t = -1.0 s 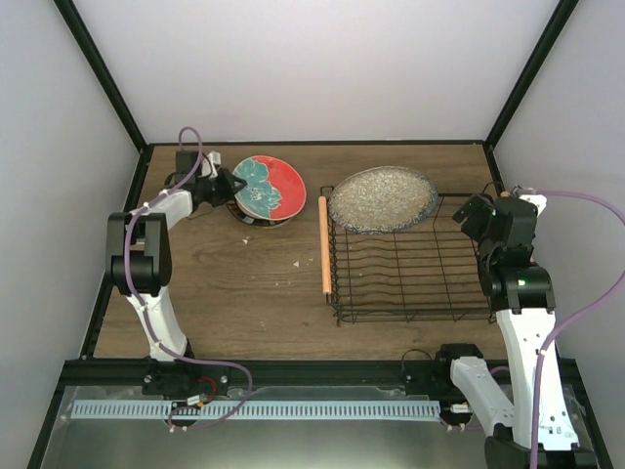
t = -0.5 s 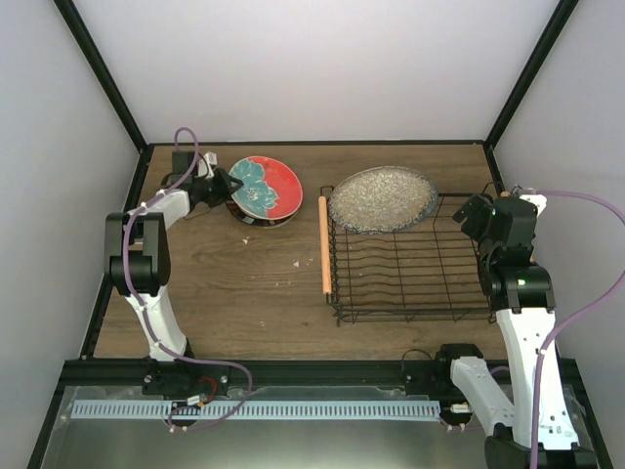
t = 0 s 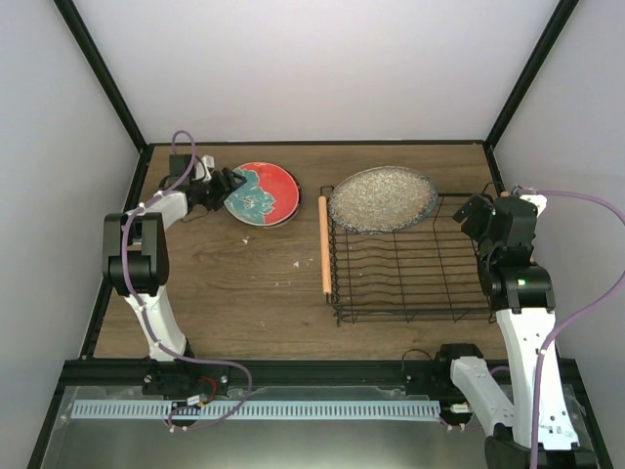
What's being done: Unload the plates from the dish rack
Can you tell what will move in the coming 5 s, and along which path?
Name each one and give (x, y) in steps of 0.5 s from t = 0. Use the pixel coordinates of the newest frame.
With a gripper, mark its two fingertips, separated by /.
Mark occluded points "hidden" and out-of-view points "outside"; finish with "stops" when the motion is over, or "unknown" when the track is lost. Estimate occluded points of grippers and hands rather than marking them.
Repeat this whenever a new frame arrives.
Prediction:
large speckled grey plate: (383, 199) (383, 199) (383, 199) (383, 199) (383, 199) (383, 199) (384, 199) (385, 199) (388, 198) (395, 187) (372, 148)
black wire dish rack with wooden handles: (421, 254) (421, 254) (421, 254) (421, 254) (421, 254) (421, 254) (422, 254) (423, 254) (427, 253) (434, 252) (436, 251)
robot's left gripper: (232, 194)/(245, 179) (228, 192)/(247, 179) (221, 191)/(246, 183) (214, 156)/(241, 149) (325, 91)/(334, 107) (364, 146)/(367, 168) (376, 167)/(378, 189) (377, 174)/(377, 177) (379, 170)/(380, 174) (382, 160)/(383, 164) (370, 126)/(372, 128)
robot's right gripper: (473, 197)/(508, 222) (473, 197)/(507, 222) (474, 197)/(508, 223) (475, 198)/(507, 226) (471, 199)/(503, 226) (471, 203)/(503, 230) (472, 204)/(503, 231) (473, 208)/(505, 235) (472, 210)/(504, 236) stops

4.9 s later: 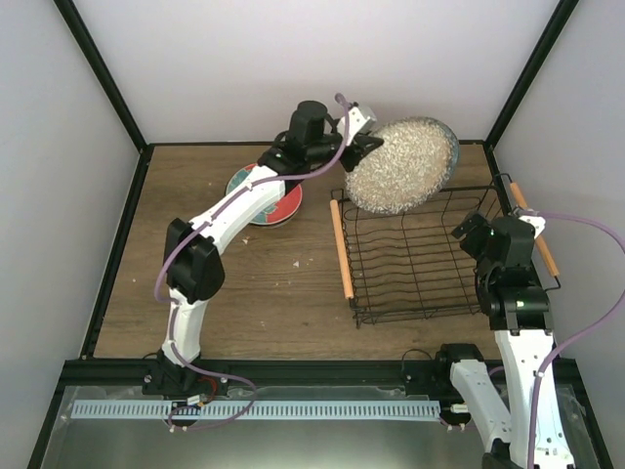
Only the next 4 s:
large speckled grey plate: (401, 165) (257, 77) (165, 162) (172, 221) (181, 242) (188, 254) (192, 261) stops
robot's left gripper: (378, 136)/(380, 139) (234, 57)/(237, 57) (121, 169)/(123, 166) (137, 230)/(138, 227) (148, 251)/(150, 248) (154, 276)/(162, 262) (148, 288)/(167, 258) (139, 287)/(159, 257) (114, 250)/(139, 221)
robot's right gripper: (470, 214)/(503, 240) (466, 211)/(498, 236) (454, 203)/(487, 225) (449, 199)/(482, 219) (450, 199)/(484, 219) (450, 199)/(483, 219) (450, 199)/(483, 219) (452, 199)/(485, 220) (432, 196)/(465, 212)

